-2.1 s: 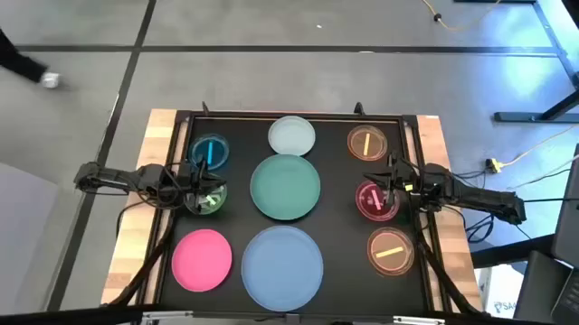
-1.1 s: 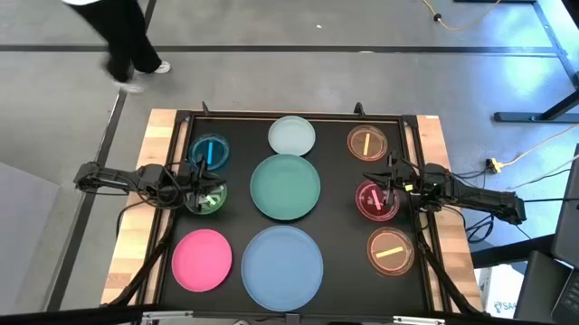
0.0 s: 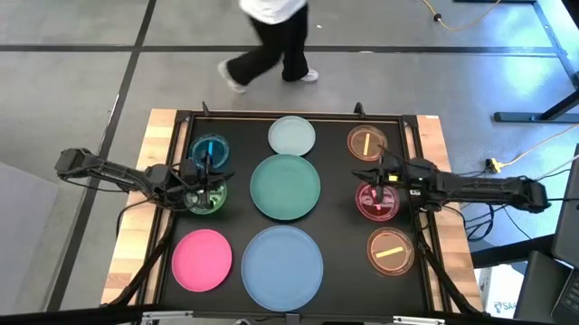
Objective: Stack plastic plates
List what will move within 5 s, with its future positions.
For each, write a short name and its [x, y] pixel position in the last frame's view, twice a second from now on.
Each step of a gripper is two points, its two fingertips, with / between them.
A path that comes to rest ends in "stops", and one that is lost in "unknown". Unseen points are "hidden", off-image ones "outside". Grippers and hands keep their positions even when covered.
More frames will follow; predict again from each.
large teal green plate: [285, 187] [285, 187] [285, 187] [286, 187] [289, 188] [292, 188] [290, 204] [290, 244] [288, 267] stops
right gripper: [351, 171]/[351, 173] [331, 168]/[331, 172] [317, 172]/[319, 179] [313, 176]/[317, 185] [314, 175]/[317, 181] [315, 174]/[317, 178] [306, 172]/[307, 174] [299, 206]/[300, 209] [293, 227]/[294, 230] [301, 204]/[300, 211] [308, 181]/[306, 191]

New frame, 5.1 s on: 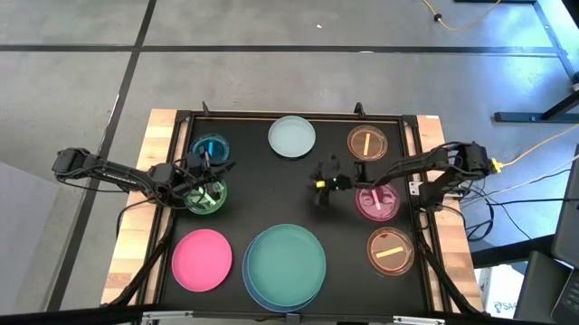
large teal green plate: [286, 265] [286, 265] [286, 265] [283, 264] [287, 245] [301, 213] [300, 198] [295, 197] stops
large blue plate: [282, 268] [282, 268] [282, 268] [283, 268] [293, 245] [298, 216] [296, 204] stops
right gripper: [309, 176]/[308, 187] [323, 234]/[323, 248] [334, 268]/[337, 281] [323, 262]/[325, 268] [320, 260]/[321, 263] [314, 248]/[315, 252] [307, 234]/[308, 238] [305, 219]/[306, 228] [307, 178]/[310, 190] [310, 135]/[313, 144] [308, 139]/[310, 144]

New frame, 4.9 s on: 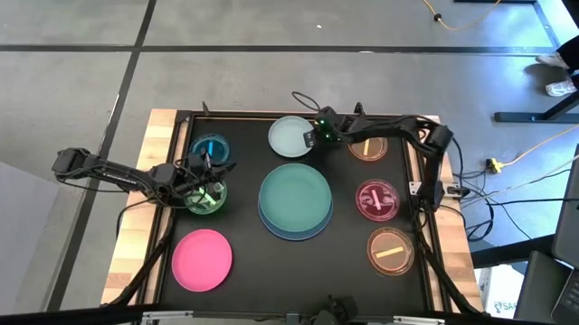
small pale blue plate: [291, 136] [296, 146] [298, 145] [299, 148] [297, 178] [296, 204] stops
left gripper: [237, 163]/[236, 161] [237, 163]/[236, 161] [237, 163]/[236, 161] [237, 164]/[236, 161] [238, 165]/[237, 162] [239, 170]/[238, 167] [248, 200]/[247, 193] [257, 229]/[256, 218] [247, 257]/[244, 244] [228, 273]/[221, 261] [223, 268]/[218, 263]
right gripper: [308, 138]/[310, 144] [308, 141]/[309, 144] [311, 137]/[313, 140] [314, 137]/[315, 141] [307, 165]/[312, 172] [301, 194]/[309, 203] [309, 220]/[315, 231] [317, 245]/[320, 258] [317, 254]/[320, 268] [310, 248]/[315, 262] [308, 243]/[311, 256]

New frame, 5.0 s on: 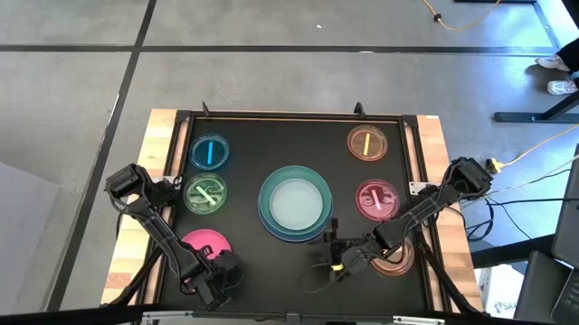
opaque bright pink plate: [202, 260] [220, 248] [251, 248] [276, 223] [290, 200] [289, 204] [292, 200] stops
left gripper: [223, 267]/[218, 263] [222, 264]/[220, 261] [240, 264]/[238, 261] [261, 243]/[260, 240] [277, 223]/[275, 220] [280, 222]/[279, 219] [288, 227]/[277, 219] [257, 225]/[244, 216] [231, 221]/[216, 211] [224, 209]/[211, 201] [218, 201]/[212, 198]

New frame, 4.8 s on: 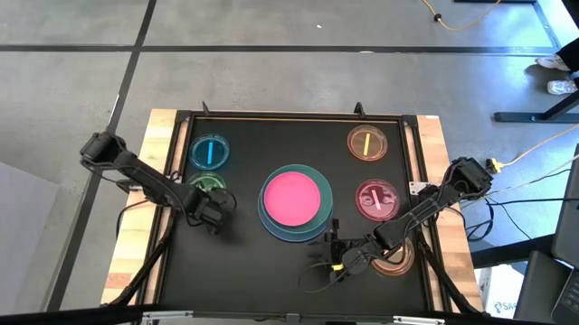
translucent green plate: [205, 192] [205, 191] [222, 192] [244, 191] [275, 193] [287, 194] [290, 197] stops
left gripper: [220, 202]/[212, 198] [216, 200]/[214, 199] [225, 201]/[223, 199] [240, 202]/[238, 200] [269, 209]/[268, 206] [284, 210]/[282, 207] [285, 217]/[285, 209] [285, 225]/[285, 214] [285, 228]/[287, 218] stops
right gripper: [308, 243]/[311, 255] [308, 243]/[311, 255] [308, 243]/[311, 255] [308, 243]/[311, 255] [308, 243]/[311, 255] [308, 243]/[311, 255] [313, 241]/[316, 253] [333, 230]/[333, 242] [362, 212]/[357, 223] [366, 208]/[363, 213] [366, 207]/[364, 210]

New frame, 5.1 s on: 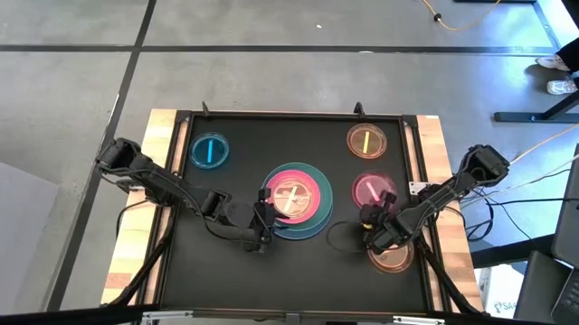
translucent pink plate: [374, 191] [362, 194] [337, 199] [308, 199] [299, 199] [294, 199] stops
translucent orange plate: [390, 248] [390, 248] [390, 248] [390, 248] [390, 248] [390, 248] [390, 248] [390, 248] [390, 248] [379, 241] [364, 236]
right gripper: [366, 207]/[365, 209] [358, 210]/[356, 213] [340, 216]/[339, 219] [314, 216]/[313, 219] [303, 216]/[302, 218] [306, 219]/[308, 228] [348, 240]/[348, 254] [371, 255]/[371, 268] [375, 247]/[373, 258] [373, 251]/[371, 255] [360, 252]/[359, 255]

